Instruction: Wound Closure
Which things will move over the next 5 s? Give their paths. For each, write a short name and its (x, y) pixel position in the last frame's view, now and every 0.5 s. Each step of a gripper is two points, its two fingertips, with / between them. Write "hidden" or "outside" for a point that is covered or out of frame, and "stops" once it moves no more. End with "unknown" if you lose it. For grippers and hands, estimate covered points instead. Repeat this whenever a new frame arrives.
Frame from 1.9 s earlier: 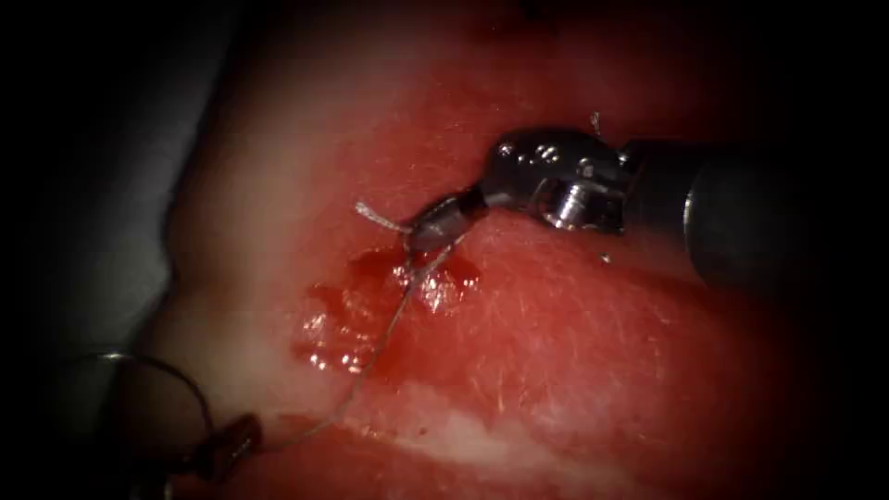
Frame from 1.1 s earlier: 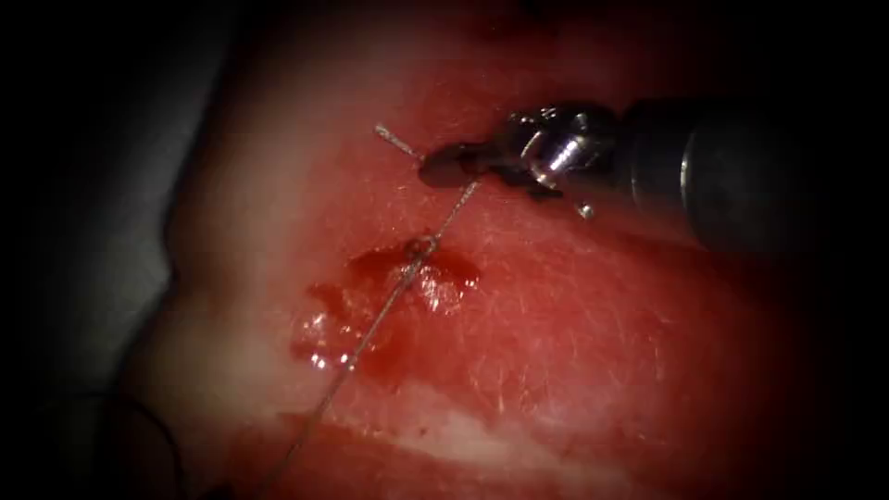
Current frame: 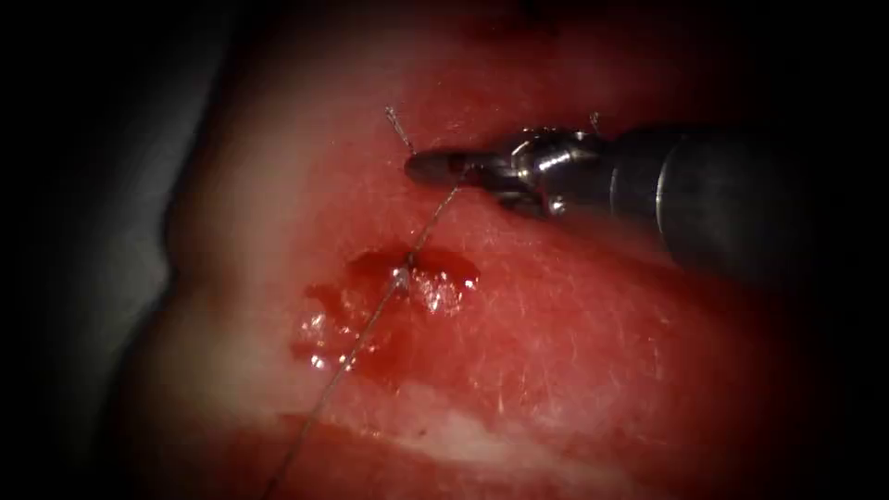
curved suture needle: hidden hidden hidden hidden (187, 150) (243, 120) (287, 120) (313, 144) (295, 162) (309, 159) (311, 158)
gray suture thread: (385, 303) (385, 303) (379, 294) (370, 279) (413, 231) (460, 205) (474, 202) (468, 210) (467, 221) (467, 215) (468, 212)
short gray suture tail: (426, 162) (426, 164) (450, 166) (489, 168) (500, 167) stops
left gripper: outside outside outside (108, 317)/(117, 333) (259, 220)/(265, 242) (363, 161)/(366, 179) (398, 164)/(401, 179) (403, 199)/(406, 212) (411, 206)/(413, 219) (428, 201)/(431, 213) (430, 199)/(433, 212)
right gripper: (406, 164)/(407, 172) (410, 164)/(411, 172) (457, 144)/(447, 169) (535, 112)/(504, 164) (626, 101)/(585, 171) (482, 160)/(467, 190) (400, 190)/(396, 199) (397, 189)/(392, 199) (448, 174)/(426, 186) (493, 177)/(444, 187) (495, 165)/(451, 169)

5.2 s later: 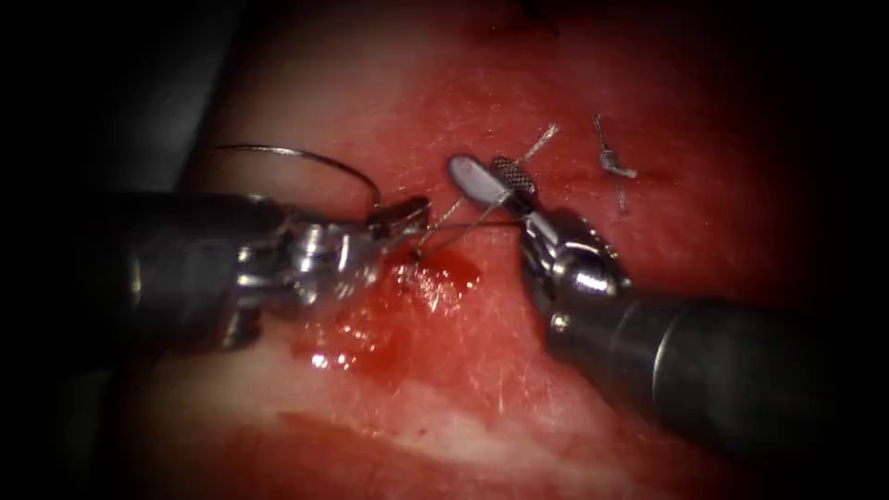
curved suture needle: (308, 158) (262, 104) hidden hidden hidden hidden hidden hidden hidden hidden hidden
gray suture thread: (468, 212) (434, 207) (406, 203) (385, 199) (384, 185) (390, 183) (392, 189) (394, 210) (396, 227) (394, 223) (388, 217)
short gray suture tail: (506, 172) (485, 194) (449, 254) (413, 325) (416, 333) (425, 331) (425, 343) (412, 362) (400, 378) stops
left gripper: (426, 200)/(429, 212) (362, 131)/(364, 145) outside outside outside outside outside outside outside outside outside
right gripper: (495, 158)/(451, 161) (458, 183)/(440, 189) (420, 248)/(413, 256) (391, 325)/(385, 335) (400, 337)/(393, 347) (415, 334)/(408, 343) (420, 349)/(411, 357) (441, 369)/(409, 408) (450, 331)/(394, 399) (418, 203)/(359, 266) (383, 170)/(326, 231)

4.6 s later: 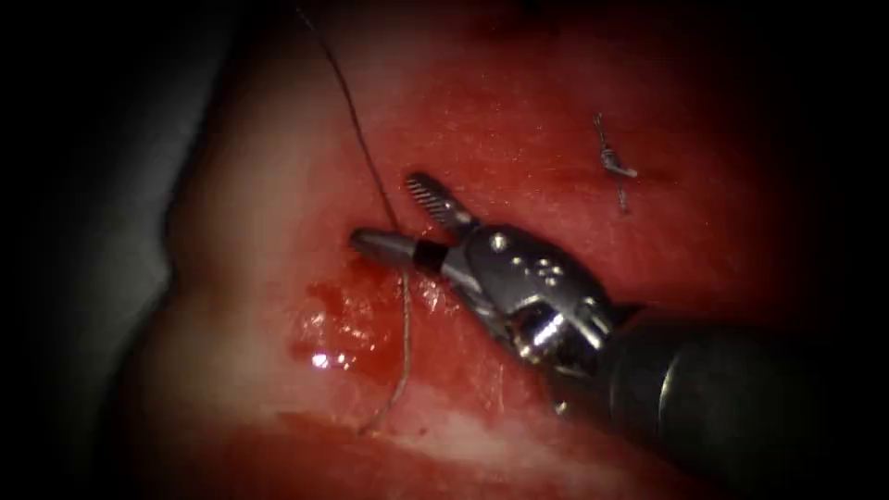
gray suture thread: (393, 222) (387, 216) (385, 214) (385, 214) (389, 213) (438, 159) (592, 181) (650, 207) (633, 199) stops
left gripper: outside outside outside outside outside (365, 3)/(371, 14) (492, 56)/(497, 69) (538, 68)/(564, 162) (443, 99)/(481, 263) (356, 228)/(392, 393) (349, 364)/(382, 479)
right gripper: (411, 178)/(351, 239) (376, 168)/(320, 229) (361, 160)/(306, 221) (353, 153)/(299, 213) (337, 170)/(312, 200) (523, 138)/(483, 181) outside (827, 111)/(775, 165) (811, 110)/(761, 167) (789, 108)/(740, 171) (760, 115)/(710, 178)

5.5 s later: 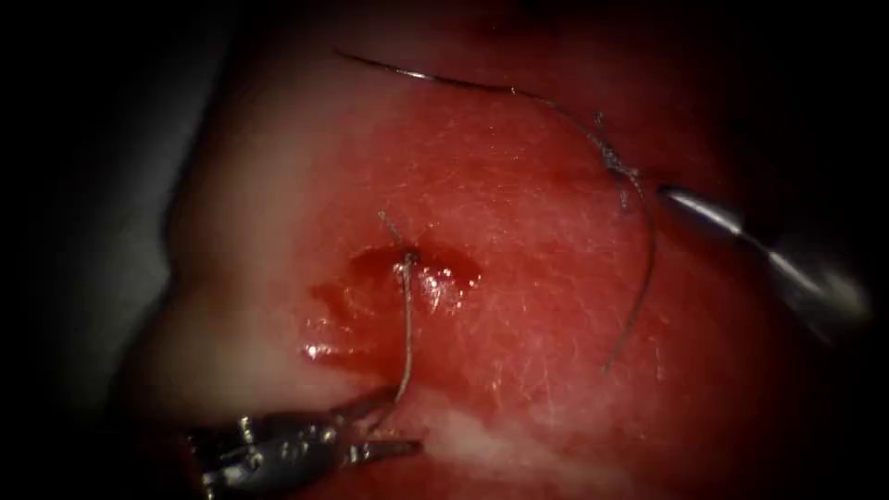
short gray suture tail: (403, 376) (394, 369) (370, 362) (346, 356) (347, 357) (343, 355) (342, 356) (350, 361) (313, 337) (242, 292) (186, 247)
left gripper: (397, 393)/(422, 447) (386, 401)/(389, 412) (364, 393)/(368, 408) (342, 385)/(347, 403) (346, 392)/(351, 408) (347, 393)/(351, 409) (346, 395)/(351, 411) (344, 403)/(348, 418) (302, 376)/(307, 390) (233, 324)/(240, 339) (178, 279)/(238, 385)
right gripper: (715, 131)/(660, 192) (675, 151)/(610, 231) (544, 196)/(501, 281) (413, 240)/(393, 332) (363, 244)/(353, 325) (308, 237)/(303, 318) (290, 235)/(287, 315) (296, 259)/(294, 299) (393, 223)/(380, 273) (551, 137)/(518, 249) (529, 142)/(495, 253)

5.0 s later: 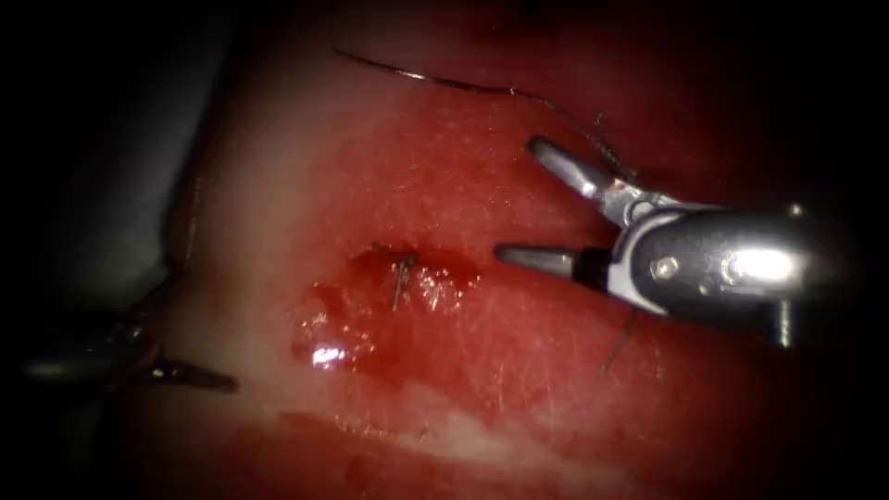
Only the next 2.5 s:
short gray suture tail: (186, 247) (238, 264) (232, 279) stops
left gripper: (178, 279)/(238, 385) (226, 283)/(271, 410) (233, 300)/(264, 429) (199, 263)/(238, 410) (214, 224)/(248, 381) (303, 185)/(314, 337)
right gripper: (529, 142)/(495, 253) (515, 146)/(481, 256) (490, 157)/(456, 264) (489, 165)/(453, 274) (507, 196)/(481, 308) (554, 262)/(556, 376)

